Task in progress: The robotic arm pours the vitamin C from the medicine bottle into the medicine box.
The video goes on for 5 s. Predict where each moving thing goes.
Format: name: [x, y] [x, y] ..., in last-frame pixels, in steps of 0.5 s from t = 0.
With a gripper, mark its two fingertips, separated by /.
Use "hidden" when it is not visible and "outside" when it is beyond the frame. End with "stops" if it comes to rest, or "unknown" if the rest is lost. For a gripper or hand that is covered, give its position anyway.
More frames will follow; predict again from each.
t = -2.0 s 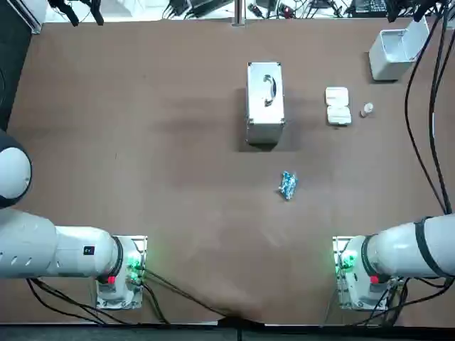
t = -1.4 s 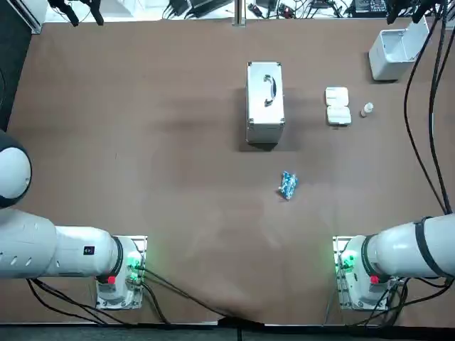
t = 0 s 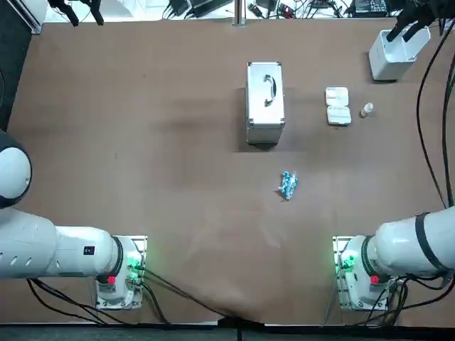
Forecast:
right gripper: [389, 40]/[405, 40] [385, 45]/[397, 40] [390, 55]/[394, 59] [394, 65]/[390, 78] [390, 76]/[385, 93] [384, 91]/[380, 108] [378, 95]/[372, 113] [373, 95]/[370, 113] [370, 95]/[367, 112] stops

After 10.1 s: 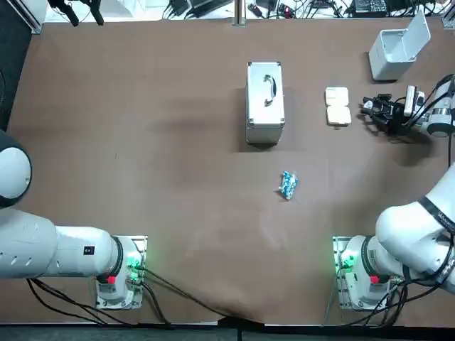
small white medicine bottle: [367, 107] [368, 101] [369, 95] [369, 89] [371, 87] [370, 85] [368, 84] [364, 84] [361, 83] [358, 82] hidden
right gripper: [363, 100]/[360, 111] [364, 93]/[363, 104] [365, 87]/[363, 99] [365, 81]/[362, 93] [366, 80]/[364, 92] [364, 79]/[363, 91] [363, 78]/[361, 91] [361, 80]/[360, 93] [358, 79]/[357, 92] [355, 77]/[355, 90] [355, 75]/[355, 89]

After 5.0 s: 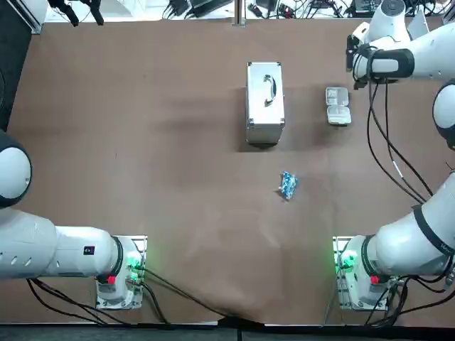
right gripper: [355, 75]/[355, 89] [353, 75]/[353, 87] [350, 75]/[350, 88] [349, 77]/[349, 90] [347, 78]/[347, 91] [346, 80]/[346, 92] [345, 80]/[345, 93] [344, 80]/[344, 93] [345, 78]/[345, 91] [349, 75]/[348, 88] [354, 77]/[353, 91]

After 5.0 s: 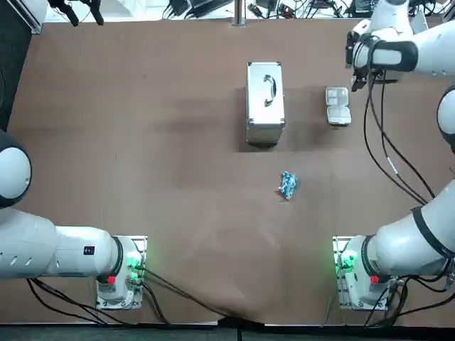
small white medicine bottle: [357, 80] [361, 78] [365, 77] [367, 78] [373, 87] [371, 99] [369, 106] stops
right gripper: [354, 77]/[353, 91] [357, 75]/[355, 88] [360, 73]/[358, 85] [362, 73]/[360, 86] [369, 80]/[366, 93] [366, 92]/[363, 105] [365, 99]/[362, 111] [364, 100]/[361, 111] [363, 99]/[359, 110] [365, 96]/[360, 108] [371, 91]/[365, 106]

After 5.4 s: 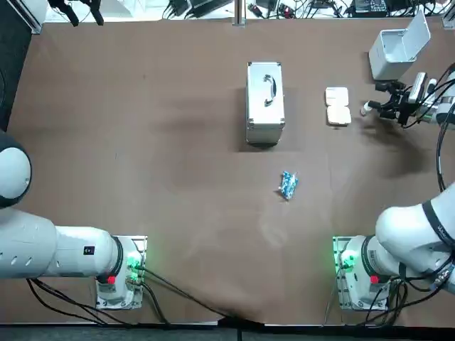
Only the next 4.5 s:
right gripper: [375, 87]/[368, 104] [375, 81]/[369, 94] [375, 76]/[369, 85] [375, 70]/[370, 76] [370, 66]/[381, 65] [373, 62]/[393, 60] [378, 61]/[400, 59] [381, 50]/[404, 51] [385, 35]/[410, 36] [387, 28]/[413, 28]

